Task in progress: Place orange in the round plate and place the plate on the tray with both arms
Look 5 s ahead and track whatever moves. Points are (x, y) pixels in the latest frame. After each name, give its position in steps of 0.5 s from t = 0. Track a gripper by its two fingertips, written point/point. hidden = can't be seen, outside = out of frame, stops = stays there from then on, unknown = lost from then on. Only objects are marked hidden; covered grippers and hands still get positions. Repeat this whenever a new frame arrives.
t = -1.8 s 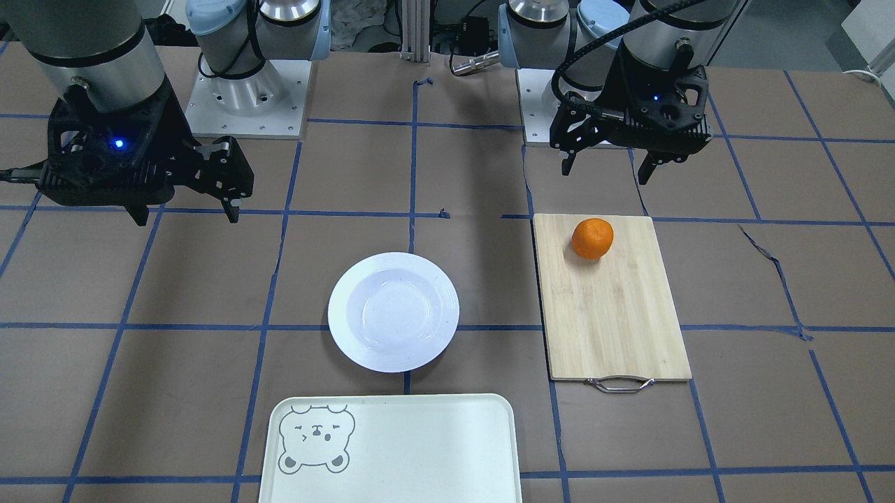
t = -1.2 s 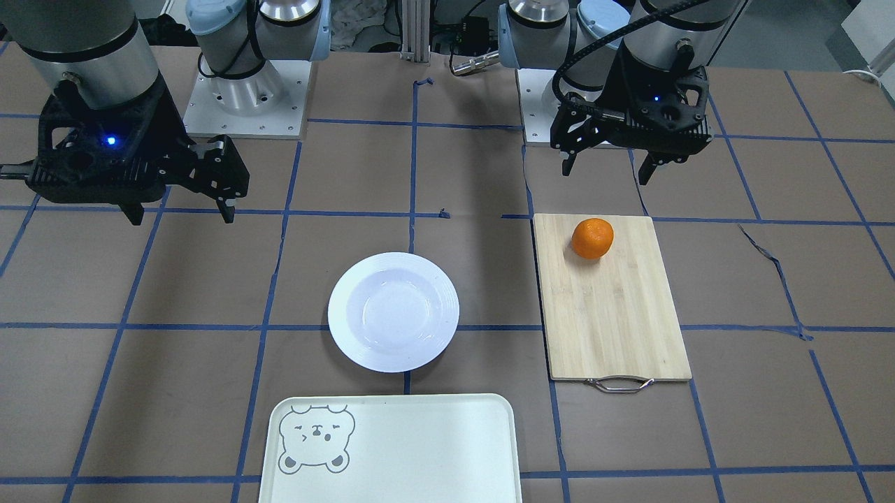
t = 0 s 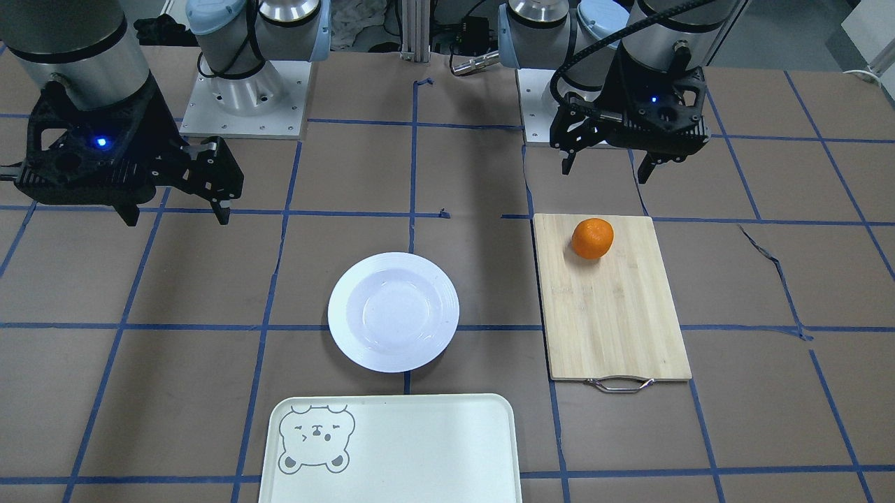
orange: (592, 239) (592, 239) (592, 239) (592, 239) (592, 239) (592, 245) (556, 265) (477, 291) (397, 309) stops
robot's left gripper: (636, 178)/(568, 170) (632, 172)/(568, 166) (642, 207)/(586, 205) (619, 238)/(571, 236) (615, 244)/(571, 240) (613, 252)/(578, 250) (588, 271)/(551, 274) (493, 299)/(454, 303) (425, 313)/(388, 317) (419, 310)/(375, 314) (454, 317)/(400, 317)
robot's right gripper: (223, 218)/(140, 219) (224, 217)/(141, 219) (224, 218)/(140, 219) (223, 218)/(140, 219) (223, 218)/(140, 219) (223, 218)/(140, 219) (222, 218)/(138, 219) (221, 218)/(137, 220) (222, 217)/(139, 218) (223, 218)/(140, 219) (257, 232)/(181, 240)

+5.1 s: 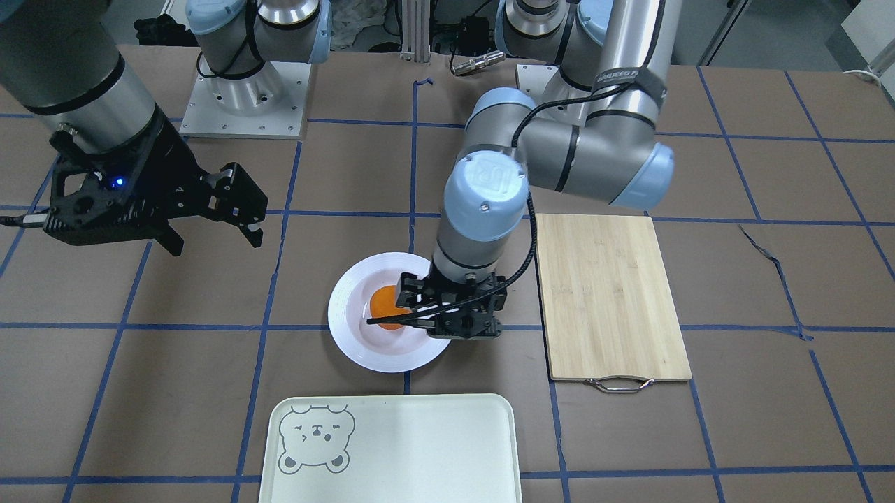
orange: (392, 307) (392, 307) (392, 307) (392, 307) (392, 307) (393, 307) (395, 306) (397, 307) (398, 318) (402, 331) (407, 345)
round white plate: (393, 312) (393, 312) (393, 312) (393, 312) (393, 312) (393, 311) (394, 311) (394, 311) (392, 321) (387, 330) (379, 337)
robot's left gripper: (473, 314)/(417, 313) (575, 285)/(515, 279) (615, 233)/(549, 227) (624, 196)/(555, 191) (621, 182)/(554, 177) stops
robot's right gripper: (257, 240)/(184, 248) (294, 285)/(239, 290) (351, 284)/(310, 289) (372, 287)/(333, 291) (374, 290)/(338, 294) (372, 294)/(345, 297) (364, 297)/(353, 298) (358, 305)/(355, 305) (356, 314)/(354, 314) (357, 316)/(355, 316) (350, 322)/(348, 322)

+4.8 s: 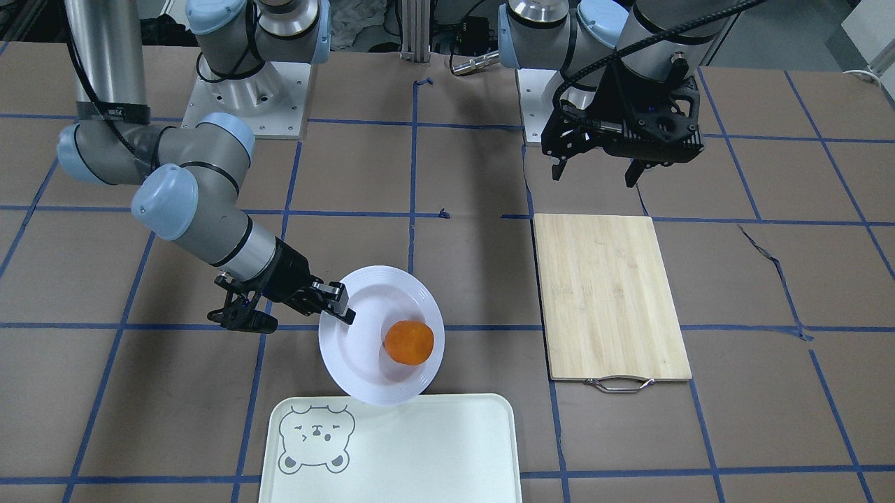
orange: (408, 342) (404, 350) (402, 378) (401, 417) (400, 457) (408, 467) (410, 465) stops
round white plate: (382, 335) (373, 341) (368, 366) (367, 403) (365, 439) (370, 448) (378, 451) (387, 453) stops
robot's right gripper: (351, 321)/(349, 321) (344, 325)/(343, 325) (343, 331)/(342, 331) (339, 399)/(337, 399) (343, 443)/(343, 443) (340, 447)/(340, 447) (330, 453)/(306, 453) (274, 452)/(227, 449) (242, 304)/(173, 297) (240, 194)/(165, 188) (239, 194)/(163, 189)

